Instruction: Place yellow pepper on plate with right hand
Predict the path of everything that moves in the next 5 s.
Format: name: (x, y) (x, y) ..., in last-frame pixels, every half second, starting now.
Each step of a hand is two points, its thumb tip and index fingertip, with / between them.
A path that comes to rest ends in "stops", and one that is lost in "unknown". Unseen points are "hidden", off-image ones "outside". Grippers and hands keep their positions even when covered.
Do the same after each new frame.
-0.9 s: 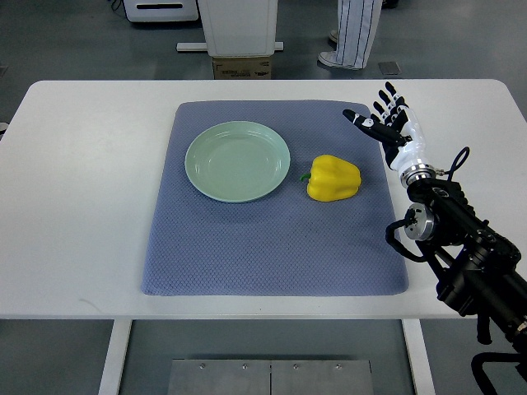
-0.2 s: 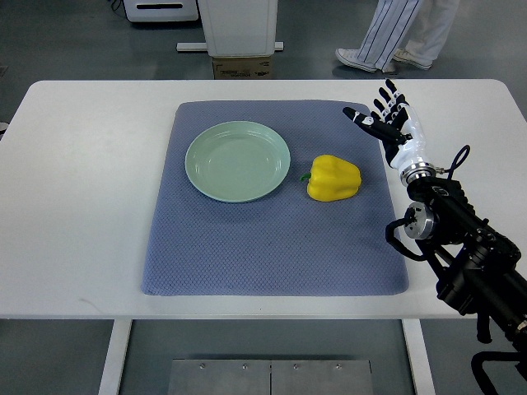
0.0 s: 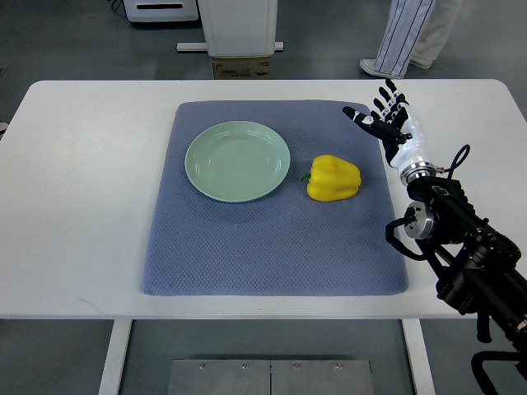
yellow bell pepper: (333, 178) (333, 178) (333, 178) (333, 178) (333, 178) (333, 178) (333, 178) (333, 178) (332, 180) (320, 156) (278, 132)
right robot hand: (343, 109)/(387, 80) (343, 108)/(387, 79) (335, 105)/(379, 72) (300, 117)/(332, 58) (303, 146)/(312, 69) (305, 180)/(296, 104) (315, 197)/(300, 125) (314, 200)/(298, 144) (311, 200)/(301, 164) (297, 176)/(291, 148) (253, 149)/(249, 124)

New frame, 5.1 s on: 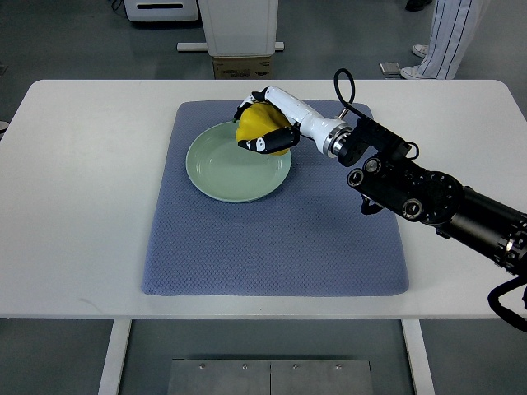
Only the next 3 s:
yellow bell pepper: (263, 128) (257, 146) (253, 160) (252, 157) (244, 142) stops
right robot hand: (238, 143)/(234, 120) (231, 158)/(229, 137) (227, 168)/(224, 144) (232, 163)/(226, 118) (240, 152)/(248, 78) (272, 129)/(301, 68) (310, 111)/(349, 67)

